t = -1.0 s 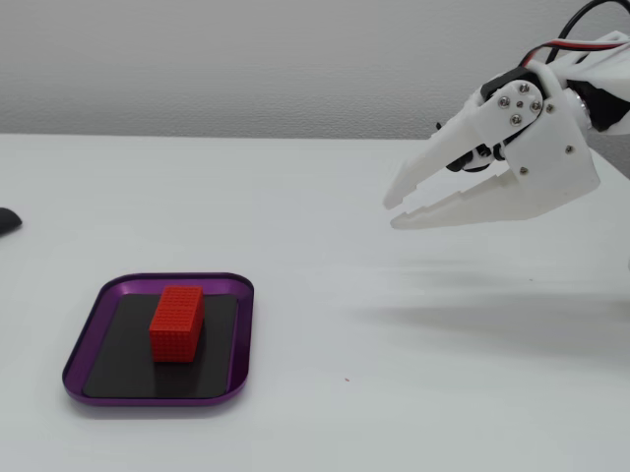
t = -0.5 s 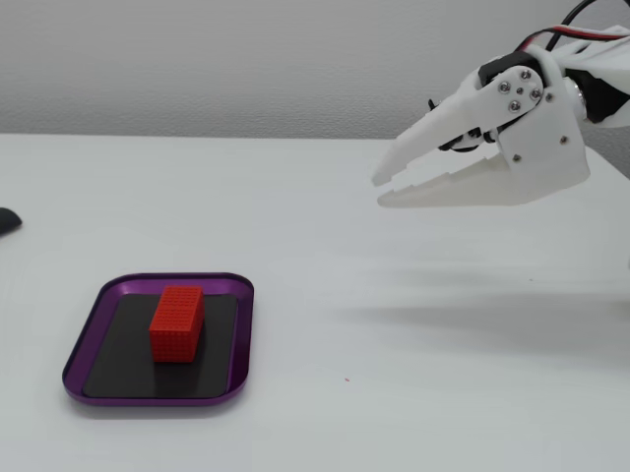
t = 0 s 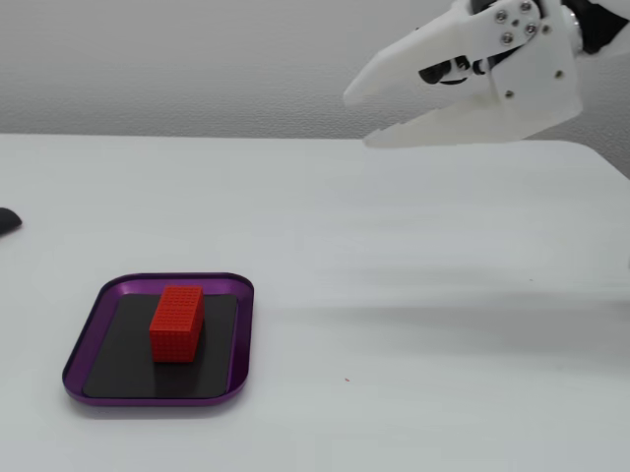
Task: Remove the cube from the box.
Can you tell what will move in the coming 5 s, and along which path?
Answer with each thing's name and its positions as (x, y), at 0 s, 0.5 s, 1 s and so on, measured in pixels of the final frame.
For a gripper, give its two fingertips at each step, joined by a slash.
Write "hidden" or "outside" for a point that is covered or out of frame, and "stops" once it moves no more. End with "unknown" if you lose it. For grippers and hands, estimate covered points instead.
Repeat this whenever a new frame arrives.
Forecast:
red block: (177, 324) (177, 324) (176, 324) (175, 324) (174, 324) (174, 324) (176, 324) (165, 318) (183, 282) (224, 179) (334, 232)
white robot gripper: (346, 102)/(365, 143) (161, 187)/(242, 229) (104, 250)/(206, 291) (97, 285)/(202, 325) (116, 290)/(211, 326) (138, 302)/(209, 327) (147, 315)/(211, 336) (135, 321)/(185, 340) (153, 286)/(203, 306) (190, 178)/(240, 209) (299, 224)/(359, 247)

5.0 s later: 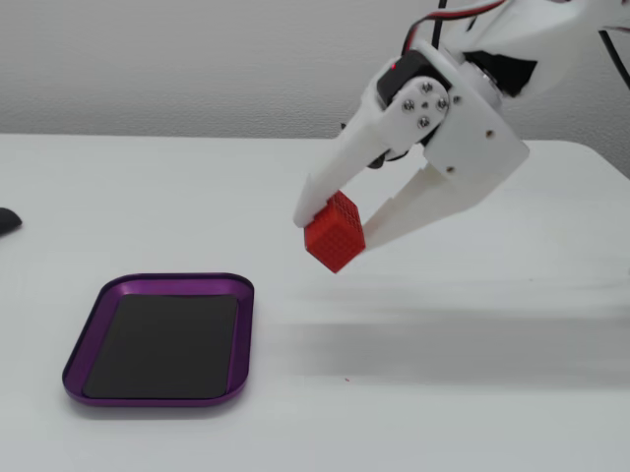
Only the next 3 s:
red block: (334, 232) (381, 302) (280, 324) stops
white robot gripper: (299, 224)/(359, 247) (346, 297)/(404, 310) (333, 285)/(376, 312) (336, 258)/(380, 284) (349, 37)/(363, 112) (367, 132)/(376, 177) (381, 208)/(386, 228)

